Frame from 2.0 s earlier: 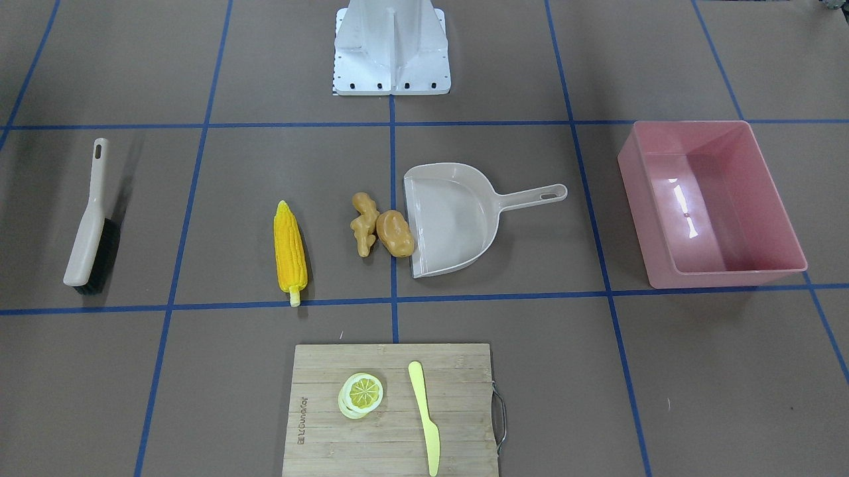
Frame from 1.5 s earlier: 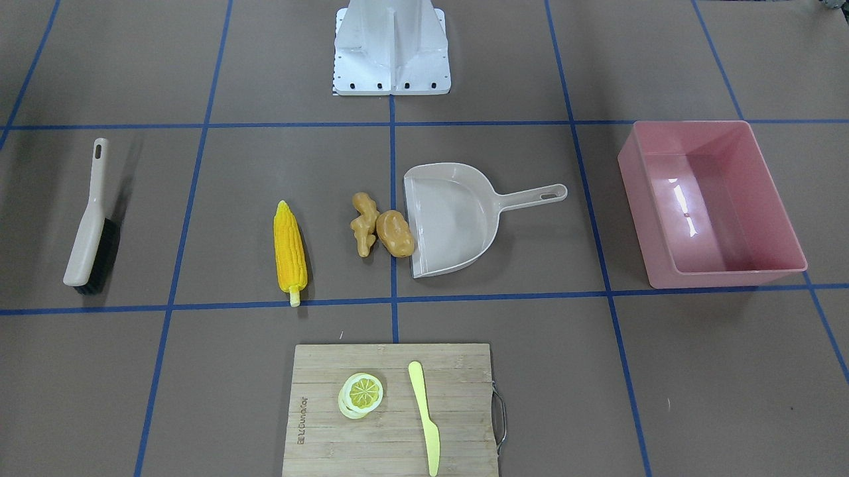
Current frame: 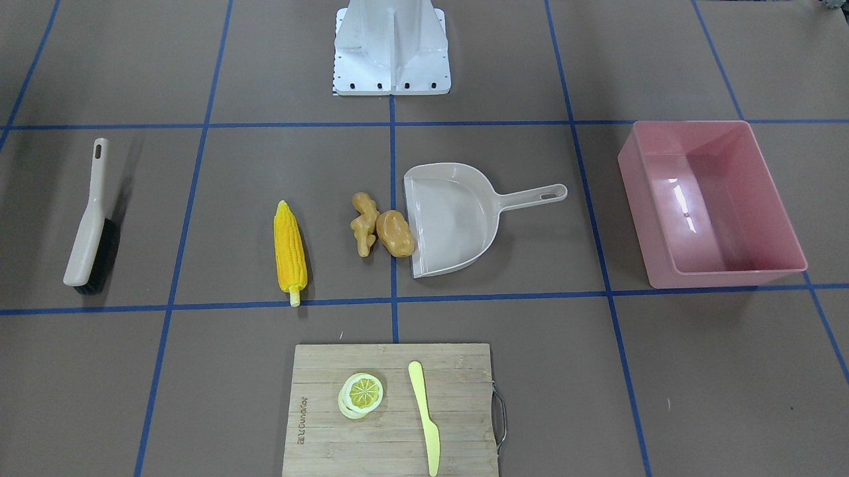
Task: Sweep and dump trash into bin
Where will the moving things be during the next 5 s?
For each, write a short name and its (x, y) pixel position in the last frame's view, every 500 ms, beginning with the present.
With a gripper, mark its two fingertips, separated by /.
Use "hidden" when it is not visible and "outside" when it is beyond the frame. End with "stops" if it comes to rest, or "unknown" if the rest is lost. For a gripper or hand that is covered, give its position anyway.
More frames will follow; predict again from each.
robot's left gripper: outside outside outside outside outside outside outside outside/(848, 130) (784, 174)/(735, 153) (652, 206)/(609, 172) (580, 197)/(549, 159)
robot's right gripper: outside outside outside outside outside outside outside (68, 159)/(13, 166) (116, 175)/(65, 181) (120, 178)/(71, 183) (122, 179)/(76, 182)

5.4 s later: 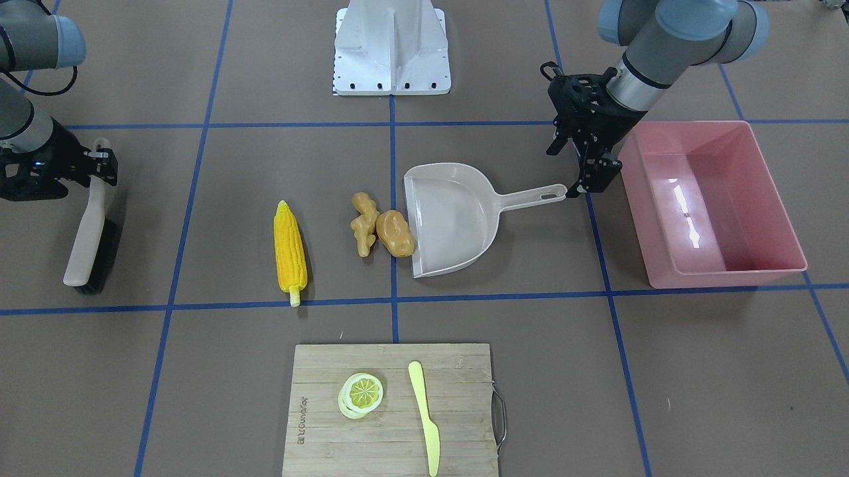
white hand brush with black bristles: (92, 228) (96, 228) (117, 227) (138, 227) (169, 235) (206, 245) (245, 255) (280, 249) (311, 232) (342, 215) (371, 203)
yellow corn cob: (289, 252) (289, 252) (289, 252) (289, 252) (289, 252) (289, 252) (289, 252) (306, 245) (335, 232) (363, 220) (393, 210)
ginger root: (363, 224) (363, 224) (363, 224) (363, 224) (363, 224) (363, 224) (363, 224) (371, 221) (383, 215) (395, 210) (417, 202)
brown potato: (395, 233) (395, 233) (395, 233) (395, 233) (395, 233) (395, 233) (395, 233) (400, 233) (407, 232) (414, 232) (433, 238)
robot's left gripper: (567, 198)/(549, 158) (576, 199)/(562, 160) (565, 208)/(550, 169) (553, 216)/(538, 176) (536, 213)/(524, 174) (533, 213)/(523, 176) (531, 215)/(521, 178) stops
robot's right gripper: (116, 182)/(89, 183) (112, 185)/(97, 186) (123, 179)/(108, 180) (147, 175)/(132, 177) (170, 171)/(153, 173) (196, 202)/(179, 204) (239, 218)/(224, 220) (282, 194)/(268, 196) (312, 180)/(299, 182) (338, 167)/(325, 170) (364, 160)/(352, 163)

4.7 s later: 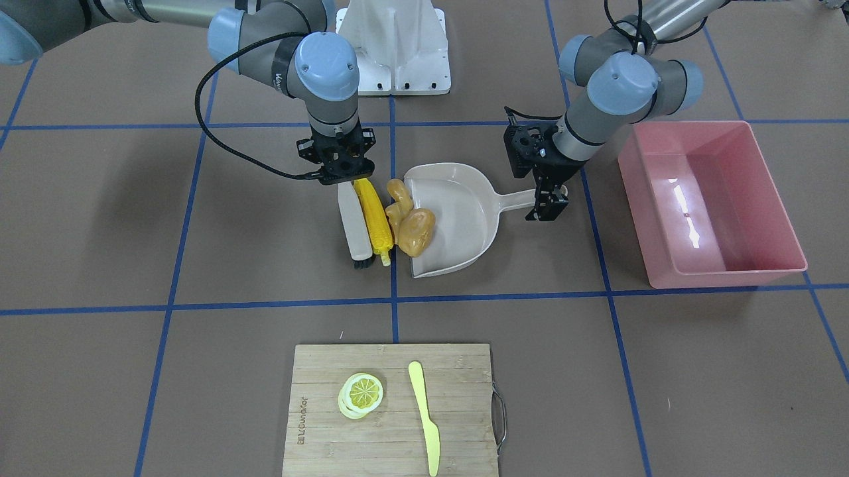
white hand brush with black bristles: (352, 209) (380, 199) (409, 193) (436, 190) (433, 190) (429, 191) (421, 192) (403, 190) (381, 186) (364, 196) (351, 200)
white dustpan: (462, 217) (462, 217) (471, 216) (486, 213) stops
yellow corn cob: (373, 216) (402, 207) (430, 200) (454, 195) (453, 196) (452, 197) (450, 197) (450, 197) (450, 197) (450, 197) (427, 229)
ginger root: (399, 208) (426, 200) (452, 195) (475, 193) (475, 193) (475, 193) (475, 193) (475, 193) (475, 193) (475, 193) (459, 201)
brown potato: (417, 232) (441, 241) (466, 243) (490, 238) stops
robot's left gripper: (527, 218)/(517, 179) (528, 218)/(517, 179) (528, 218)/(517, 180) (529, 219)/(517, 180) (531, 220)/(519, 182) (539, 223)/(527, 185) (548, 230)/(535, 191) (548, 230)/(535, 192) (552, 228)/(541, 191) (557, 228)/(546, 191) (556, 220)/(552, 204)
robot's right gripper: (346, 165)/(333, 167) (373, 158)/(361, 160) (410, 153)/(398, 156) (436, 144)/(424, 148) (440, 142)/(428, 146) (436, 142)/(423, 146) (422, 148)/(410, 152) (407, 147)/(394, 150) (384, 138)/(371, 141) (368, 152)/(354, 154) (358, 159)/(345, 160)

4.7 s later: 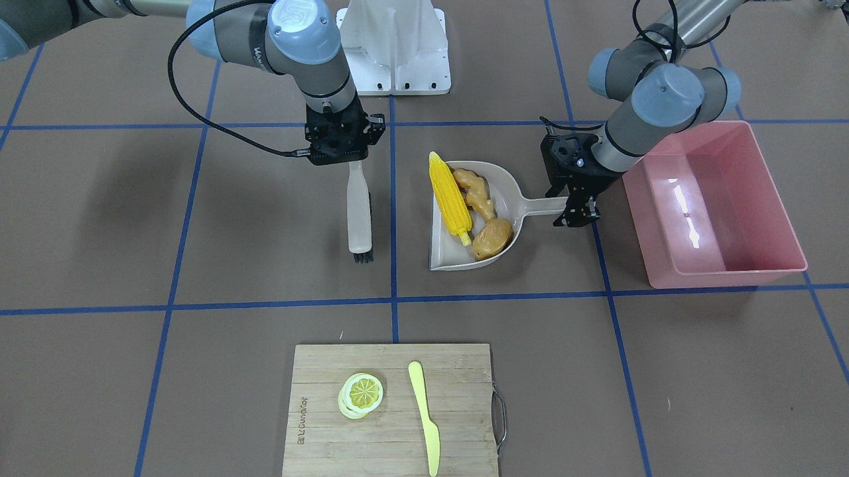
white hand brush with black bristles: (358, 199) (348, 201) (337, 202) (322, 215) (316, 231) (348, 237) (375, 228) (401, 215) (423, 203) stops
yellow corn cob: (450, 197) (417, 244) (406, 262) (403, 266) (405, 266) (414, 264) (431, 258) (450, 251) (467, 245) stops
ginger root: (475, 193) (451, 205) (447, 207) (447, 207) (447, 207) (449, 208) (454, 207) (459, 205) (463, 204) stops
robot's right gripper: (364, 156)/(351, 158) (355, 158)/(342, 160) (346, 156)/(333, 157) (321, 171)/(307, 171) (316, 192)/(302, 192) (342, 201)/(329, 202) (381, 182)/(369, 185) (405, 167)/(392, 170) (419, 159)/(406, 163) (418, 164)/(405, 168) (414, 169)/(402, 173)

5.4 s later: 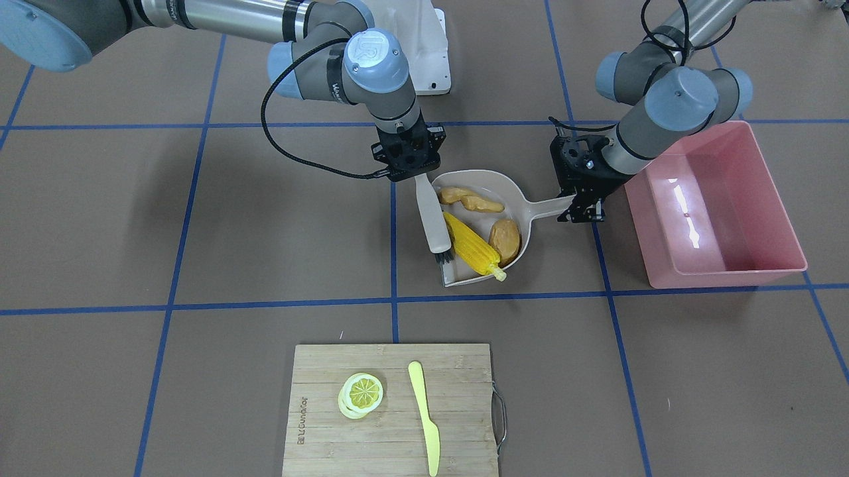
white hand brush with black bristles: (430, 208) (436, 212) (442, 215) (435, 221) (405, 230) (374, 238) (316, 221) (257, 204) (198, 189) (133, 184) (102, 189)
white dustpan: (492, 224) (493, 224) (494, 224) (495, 224) (494, 223) (495, 223) (521, 223) (548, 224) (583, 221) (678, 203) (707, 172)
yellow corn cob: (472, 245) (474, 243) (476, 241) (477, 240) (477, 239) (478, 239) (509, 239) (540, 240) (580, 239) (685, 222) (717, 189)
ginger root: (470, 200) (471, 199) (473, 197) (473, 196) (471, 195) (471, 193) (494, 194) (517, 194) (549, 193) (637, 179) (665, 151)
brown potato: (504, 241) (505, 238) (506, 234) (507, 232) (507, 231) (508, 230) (538, 228) (568, 225) (607, 219) (704, 194) (731, 162)
robot's left gripper: (559, 219)/(555, 204) (560, 218)/(557, 204) (561, 218)/(557, 204) (562, 218)/(558, 203) (562, 217)/(558, 203) (560, 214)/(556, 200) (556, 211)/(551, 197) (574, 210)/(567, 196) (650, 196)/(639, 182) (737, 162)/(722, 150) (775, 116)/(760, 106)
robot's right gripper: (424, 166)/(412, 170) (442, 165)/(430, 169) (454, 166)/(441, 170) (436, 174)/(424, 178) (416, 187)/(403, 190) (383, 189)/(370, 191) (353, 196)/(340, 197) (291, 169)/(276, 170) (221, 135)/(205, 136) (165, 128)/(148, 128) (124, 126)/(108, 126)

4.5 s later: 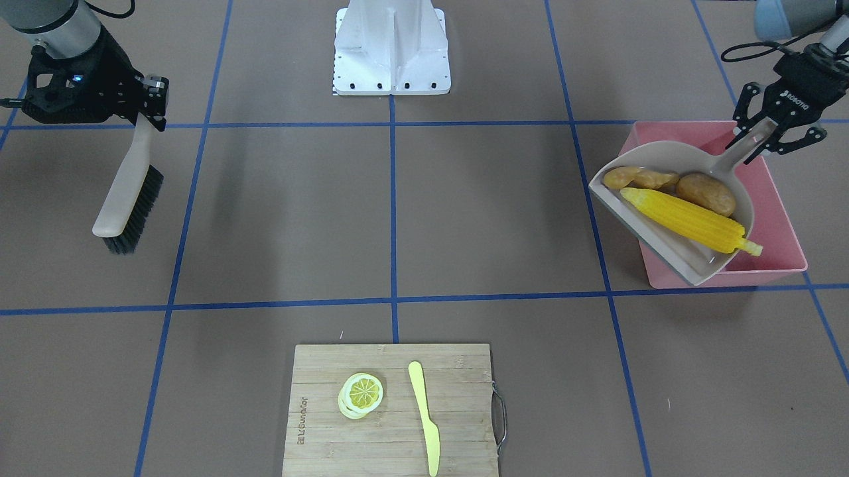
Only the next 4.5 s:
white hand brush with black bristles: (131, 184) (101, 189) (70, 194) (52, 206) (42, 219) (44, 223) (51, 224) (58, 225) stops
white dustpan: (681, 203) (708, 171) (735, 140) (757, 127) (772, 126) (774, 129) (777, 132) (780, 134) (742, 146) (704, 159)
yellow corn cob: (688, 221) (717, 188) (746, 155) (768, 143) (781, 144) (772, 166) (746, 214) (720, 262) stops
ginger root: (639, 179) (666, 150) (693, 122) (713, 111) (726, 111) (717, 124) (688, 153) (659, 183) hidden hidden
brown potato: (707, 193) (732, 161) (757, 129) (777, 115) (792, 113) (779, 134) (730, 186) (681, 237) stops
robot's left gripper: (739, 161)/(724, 149) (775, 115)/(760, 105) (781, 85)/(766, 75) (798, 70)/(783, 61) (816, 65)/(799, 56) (835, 68)/(817, 58) outside/(833, 59) outside/(832, 54) outside/(841, 53) (820, 103)/(804, 90)
robot's right gripper: (163, 128)/(147, 128) (122, 126)/(107, 126) (94, 145)/(79, 145) (67, 155)/(52, 156) (61, 173)/(46, 173) (64, 180)/(45, 180) (73, 182)/(38, 180) (57, 196)/(2, 197) outside outside

